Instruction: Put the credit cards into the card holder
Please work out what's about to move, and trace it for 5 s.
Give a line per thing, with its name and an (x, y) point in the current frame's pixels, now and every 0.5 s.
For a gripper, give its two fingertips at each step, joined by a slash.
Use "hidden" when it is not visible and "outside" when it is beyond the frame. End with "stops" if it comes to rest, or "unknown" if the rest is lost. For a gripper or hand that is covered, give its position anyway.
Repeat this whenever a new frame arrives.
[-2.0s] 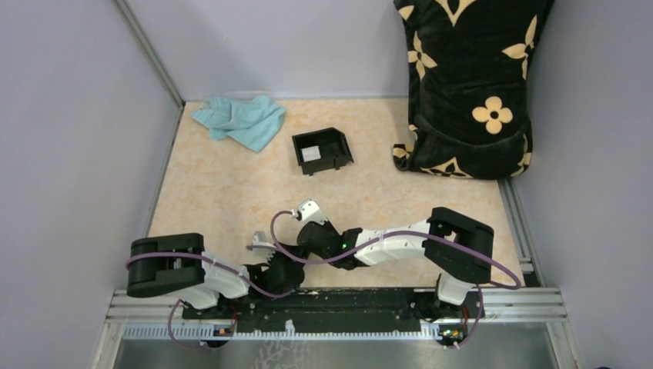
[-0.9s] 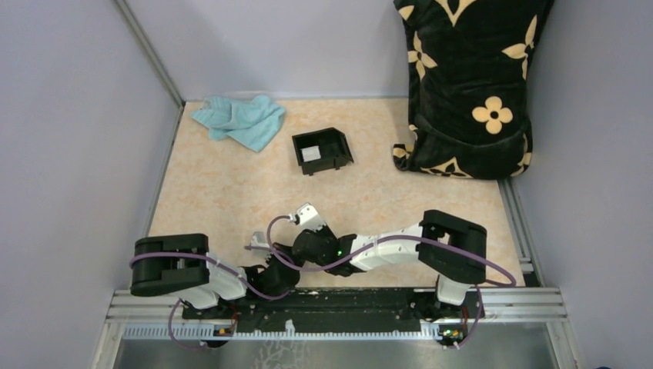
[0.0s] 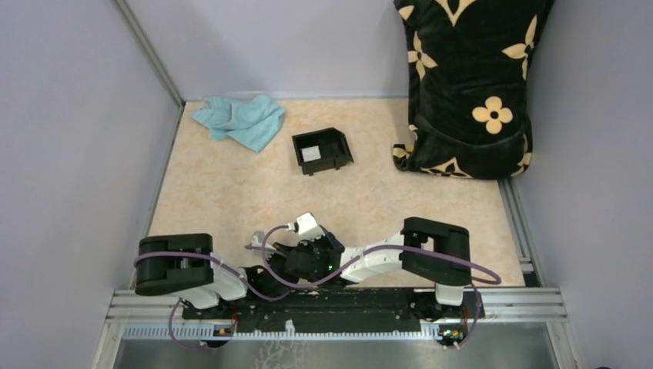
dark blue card holder: (325, 246) (325, 246) (325, 247) (324, 247) (322, 247) (321, 241) (320, 235) (322, 226) hidden hidden hidden
robot's left gripper: (309, 247)/(309, 247) (309, 247)/(309, 247) (309, 247)/(309, 247) (310, 250)/(310, 250) (310, 250)/(310, 250) (310, 250)/(310, 250) (317, 240)/(317, 240) (322, 232)/(322, 232) stops
robot's right gripper: (321, 240)/(321, 239) (321, 240)/(321, 240) (316, 241)/(316, 241) (313, 248)/(319, 246) (314, 254)/(320, 250) (318, 255)/(324, 251) (327, 244)/(334, 238) (333, 234)/(340, 228) (334, 229)/(341, 224) (335, 228)/(342, 222) (339, 227)/(346, 222)

